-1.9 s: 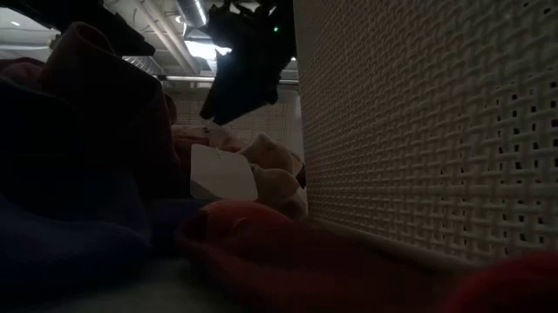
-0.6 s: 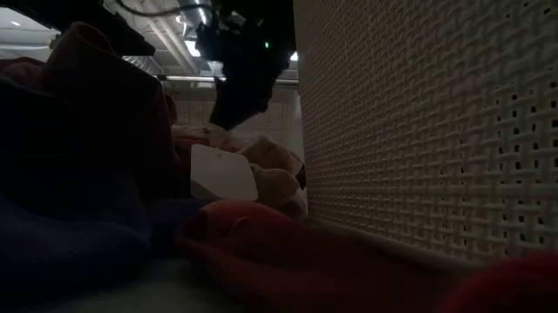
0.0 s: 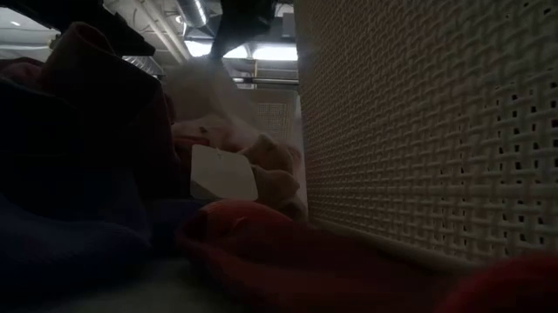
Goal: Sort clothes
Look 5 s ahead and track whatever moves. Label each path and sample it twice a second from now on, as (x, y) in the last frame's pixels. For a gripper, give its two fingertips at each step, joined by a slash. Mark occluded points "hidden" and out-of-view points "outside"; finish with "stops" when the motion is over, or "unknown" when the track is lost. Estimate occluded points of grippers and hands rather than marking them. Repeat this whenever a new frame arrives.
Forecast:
white sock: (209, 103) (240, 68) (262, 50) (279, 45) (295, 39) hidden hidden hidden hidden hidden hidden
peach sock with tag: (253, 174) (248, 154) (248, 149) (251, 155) (255, 160) stops
robot's right gripper: (217, 45)/(217, 45) outside outside outside outside outside outside outside outside outside outside

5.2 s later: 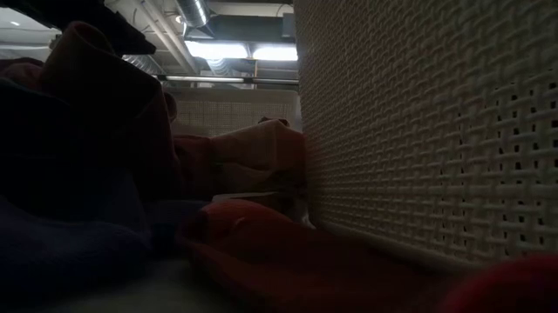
peach sock with tag: (255, 160) (255, 160) (255, 160) (255, 160) (255, 160) (249, 167) (244, 172) stops
dusty rose sock: (120, 106) (120, 106) (120, 106) (122, 107) (126, 110) (164, 90) (187, 68) hidden hidden hidden hidden
robot's right gripper: outside (174, 9)/(187, 37) (150, 73)/(163, 97) (145, 72)/(156, 102) (163, 123)/(170, 128) (187, 73)/(187, 73) outside outside outside outside outside

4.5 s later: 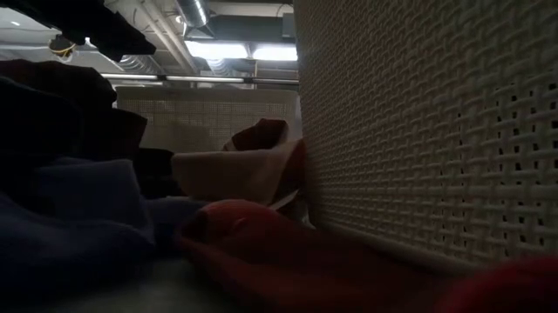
peach sock with tag: (244, 172) (244, 172) (244, 172) (244, 172) (244, 172) (244, 173) (243, 175) (244, 186) (241, 192) stops
pale pink sock: hidden hidden hidden hidden hidden hidden hidden (196, 191) (214, 153) (232, 71) (242, 17)
robot's right gripper: outside outside outside/(230, 8) (195, 65)/(212, 78) (190, 133)/(205, 141) (191, 172)/(205, 174) (188, 197)/(201, 199) (199, 202)/(201, 202) (214, 123)/(215, 123) (227, 21)/(228, 23) outside

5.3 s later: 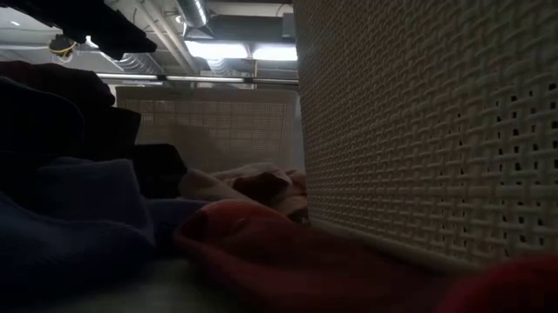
dark brown sock: (74, 109) (74, 109) (74, 109) (74, 109) (74, 109) (74, 109) (74, 109) (74, 109) (74, 109) (76, 125) (88, 113)
robot's left gripper: (157, 47)/(148, 40) (157, 46)/(148, 38) (157, 46)/(148, 38) (157, 45)/(148, 39) (157, 45)/(148, 39) (161, 35)/(151, 29) (171, 38)/(164, 31) (152, 51)/(143, 40) (86, 70)/(75, 56) (103, 124)/(95, 118) (105, 144)/(104, 144)

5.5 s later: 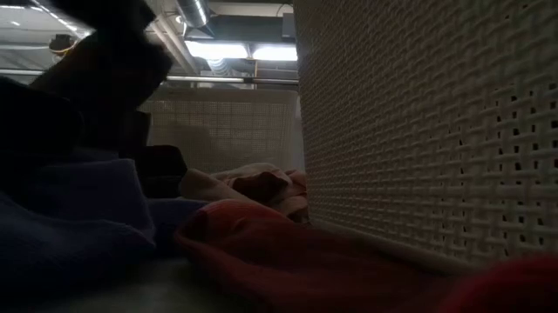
dark brown sock: (103, 94) (185, 57) (260, 39) hidden hidden hidden hidden hidden hidden hidden hidden
robot's left gripper: (162, 62)/(161, 62) outside outside outside outside outside outside (206, 11)/(196, 3) (167, 111)/(156, 111) (156, 153)/(141, 153) (164, 167)/(149, 165)
robot's right gripper: outside outside outside outside outside/(321, 2) outside/(322, 4) stops

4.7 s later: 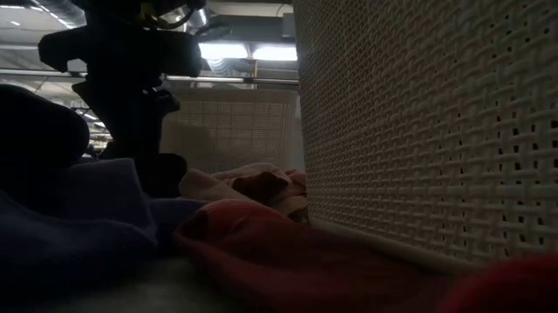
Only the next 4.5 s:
black sock: (146, 177) (146, 183) (145, 190) (153, 173) (173, 135) (197, 91) (220, 48) (219, 56) (211, 103) hidden
robot's left gripper: (161, 157)/(145, 154) (168, 177)/(155, 176) (159, 194)/(152, 199) (176, 173)/(176, 173) (216, 82)/(215, 82) outside outside outside (209, 49)/(210, 50) (197, 89)/(203, 91)

